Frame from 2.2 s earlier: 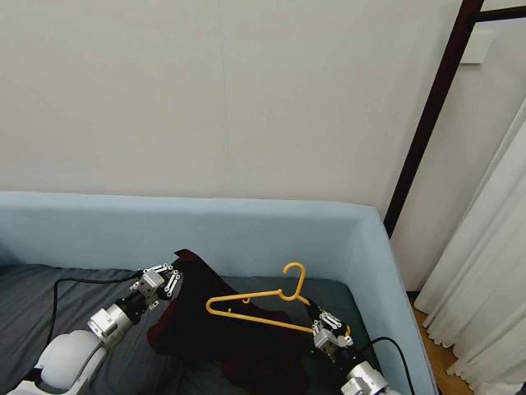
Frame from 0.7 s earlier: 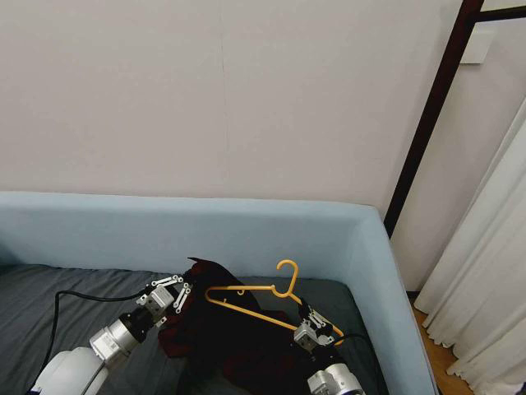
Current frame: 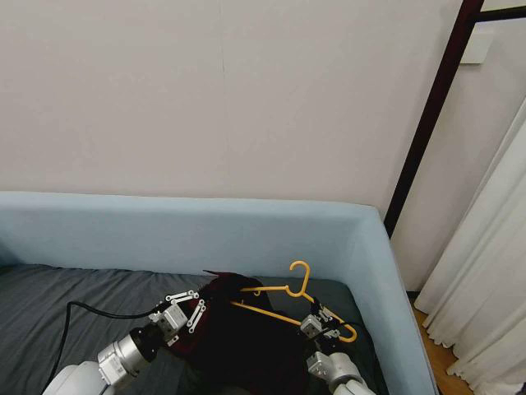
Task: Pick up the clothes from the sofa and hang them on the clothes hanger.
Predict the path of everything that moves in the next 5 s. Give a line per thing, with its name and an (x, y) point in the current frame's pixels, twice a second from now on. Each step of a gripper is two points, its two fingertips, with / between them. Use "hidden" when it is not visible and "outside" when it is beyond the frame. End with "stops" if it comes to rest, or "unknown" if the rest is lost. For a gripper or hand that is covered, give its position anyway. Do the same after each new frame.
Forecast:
dark red shirt: (242, 339) (240, 333) (234, 331) (243, 341) (239, 342) (220, 331) (229, 321) (234, 324) (223, 335) (215, 341) (211, 344)
yellow clothes hanger: (288, 303) (259, 288) (256, 282) (251, 294) (240, 290) (226, 276) (243, 259) (247, 258) (226, 275) (217, 284) (214, 289)
robot's left gripper: (220, 282)/(220, 282) (229, 295)/(229, 295) (227, 291)/(227, 291) (224, 288)/(224, 288) (227, 293)/(227, 293) (225, 298)/(226, 300) (203, 291)/(216, 309) (187, 264)/(200, 305) (167, 268)/(173, 304) (169, 294)/(170, 317) (170, 303)/(170, 306)
robot's right gripper: (314, 300)/(313, 301) (287, 287)/(286, 288) (285, 281)/(284, 282) (279, 289)/(278, 290) (268, 287)/(267, 288) (259, 271)/(258, 272) (281, 256)/(280, 256) (284, 258)/(283, 259) (257, 270)/(256, 271) (246, 276)/(245, 277) (240, 278)/(239, 279)

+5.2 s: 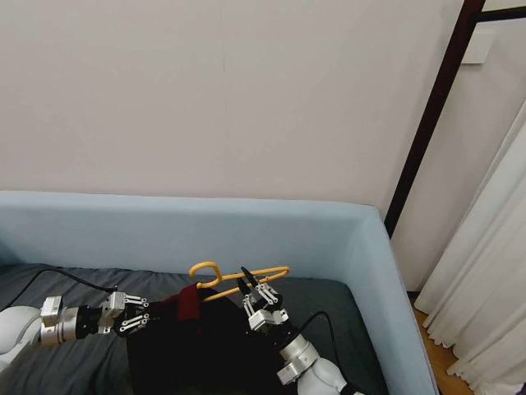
dark red shirt: (210, 346) (208, 343) (205, 340) (204, 337) (204, 337) (204, 337) (208, 331) (213, 324) (214, 320) (215, 317) (216, 315)
yellow clothes hanger: (214, 291) (210, 287) (207, 283) (204, 280) (205, 281) (205, 281) (208, 278) (210, 275) (209, 274) stops
robot's left gripper: (171, 307)/(171, 309) (162, 294)/(162, 297) (162, 290)/(163, 292) (165, 290)/(165, 292) (165, 292)/(165, 295) (165, 293)/(165, 295) (166, 292)/(167, 294) (168, 289)/(168, 292) (166, 287)/(166, 290) stops
robot's right gripper: (244, 271)/(239, 276) (252, 285)/(231, 304) (262, 324)/(237, 337) (252, 341)/(230, 352) (242, 330)/(230, 336) (239, 332)/(238, 333) (253, 295)/(253, 295) (277, 248)/(277, 248) (276, 233)/(276, 233) (284, 226)/(284, 226) (284, 229)/(284, 230)

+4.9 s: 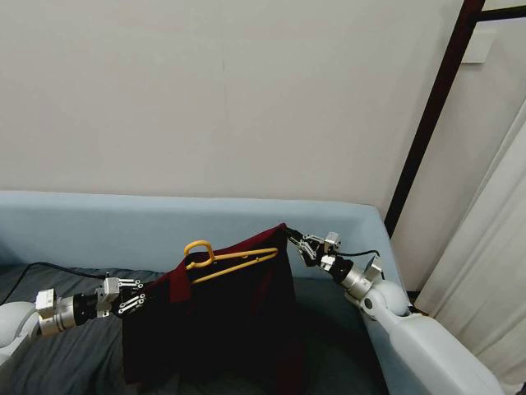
dark red shirt: (215, 315) (218, 312) (219, 309) (221, 311) (228, 311) (236, 308) (236, 311) (227, 313) (228, 319) (239, 325) (247, 329)
yellow clothes hanger: (205, 273) (208, 270) (208, 267) (212, 268) (224, 271) (232, 260) (231, 260) (225, 263) (227, 272) (237, 283) (244, 288)
robot's left gripper: (165, 284)/(166, 287) (169, 283)/(170, 286) (169, 280)/(170, 283) (171, 280)/(172, 282) (182, 285)/(183, 287) (200, 276)/(201, 278) (195, 274)/(195, 276) (184, 275)/(184, 277) (181, 277)/(181, 280) (195, 289)/(195, 292) (203, 287)/(203, 289)
robot's right gripper: (284, 229)/(284, 230) (294, 224)/(294, 224) (296, 222)/(296, 222) (294, 222)/(294, 222) (262, 238)/(261, 238) (238, 268)/(238, 268) (246, 295)/(240, 311) (300, 229)/(281, 253) (293, 258)/(286, 288) (292, 267)/(285, 296) (287, 289)/(285, 306)

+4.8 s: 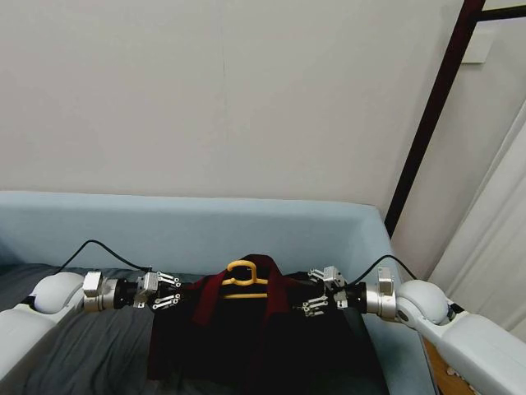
dark red shirt: (247, 328) (249, 330) (264, 315) (282, 295) (298, 282) (308, 273) (311, 262) (311, 256) (309, 256) (305, 254) (301, 246)
yellow clothes hanger: (244, 286) (245, 291) (260, 263) (278, 226) (293, 201) (303, 184) (299, 173) (293, 168) (293, 167) (291, 166) (293, 155)
robot's left gripper: (201, 289)/(201, 292) (206, 284)/(206, 287) (190, 253)/(192, 269) (172, 202)/(188, 231) (238, 219)/(263, 242) (273, 222)/(304, 250) (270, 185)/(306, 209) (277, 200)/(310, 221) (290, 200)/(304, 208) (283, 181)/(283, 181) (273, 163)/(273, 163)
robot's right gripper: (288, 278)/(283, 301) (285, 298)/(285, 305) (292, 287)/(291, 289) (315, 242)/(314, 244) (332, 226)/(331, 228) (344, 204)/(343, 206) (346, 175)/(344, 177) (337, 187)/(335, 189) (336, 187)/(334, 189) (334, 188)/(332, 190) (334, 182)/(333, 184)

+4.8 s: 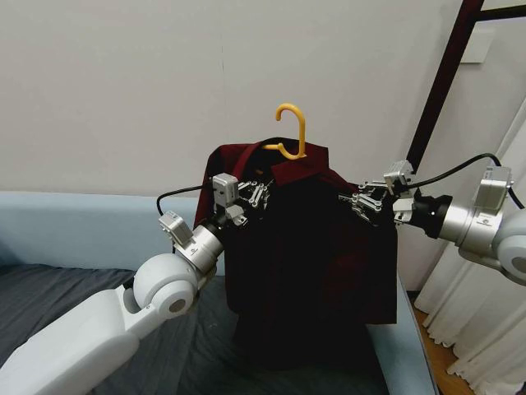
dark red shirt: (297, 251) (307, 239) (325, 232) (327, 228) (326, 236) (331, 243) (335, 238) (341, 231) (338, 236) (335, 240) (339, 240)
yellow clothes hanger: (288, 163) (300, 144) (316, 130) (317, 124) (316, 135) (320, 143) (325, 139) (330, 137) (325, 141) (321, 145) (326, 144)
robot's left gripper: (276, 168)/(276, 168) (277, 150)/(278, 150) (301, 140)/(301, 140) (301, 141)/(302, 141) (300, 138)/(300, 138) (299, 162)/(299, 162) (258, 160)/(276, 168) (221, 181)/(254, 191) (254, 181)/(277, 188) (264, 171)/(269, 172) (294, 159)/(295, 159)
robot's right gripper: (331, 186)/(329, 188) (342, 169)/(341, 171) (360, 152)/(358, 154) (363, 142)/(361, 144) (361, 158)/(359, 160) (365, 162)/(364, 164) (370, 155)/(368, 157) (369, 156)/(367, 158) (364, 161)/(362, 163) (362, 163)/(360, 165) (358, 170)/(356, 172)

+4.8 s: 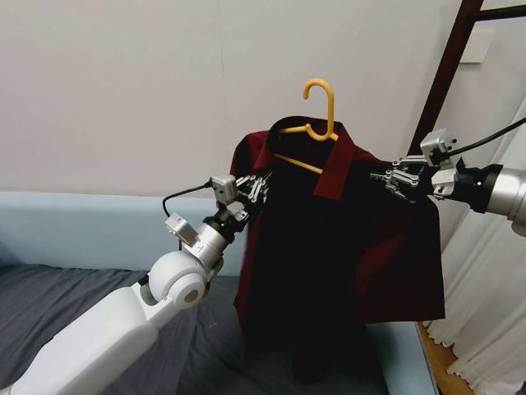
dark red shirt: (334, 243) (346, 237) (358, 231) (380, 220) (438, 193) (474, 181) (492, 187) (473, 173) (455, 160) (442, 153) (439, 154)
yellow clothes hanger: (319, 148) (336, 139) (354, 129) (381, 115) (452, 79) (522, 49) hidden hidden hidden hidden hidden
robot's left gripper: (274, 162)/(275, 162) (315, 171)/(315, 171) (273, 173)/(285, 176) (211, 213)/(238, 217) (198, 225)/(231, 229) (198, 223)/(232, 226) (196, 225)/(229, 229) (193, 224)/(226, 227) (187, 225)/(221, 227) stops
robot's right gripper: (361, 166)/(360, 168) (358, 170)/(357, 172) (367, 156)/(365, 158) (411, 140)/(409, 142) (496, 94)/(492, 96) outside outside (502, 74)/(498, 75) (511, 54)/(507, 54) (490, 61)/(486, 61) (483, 78)/(480, 78)

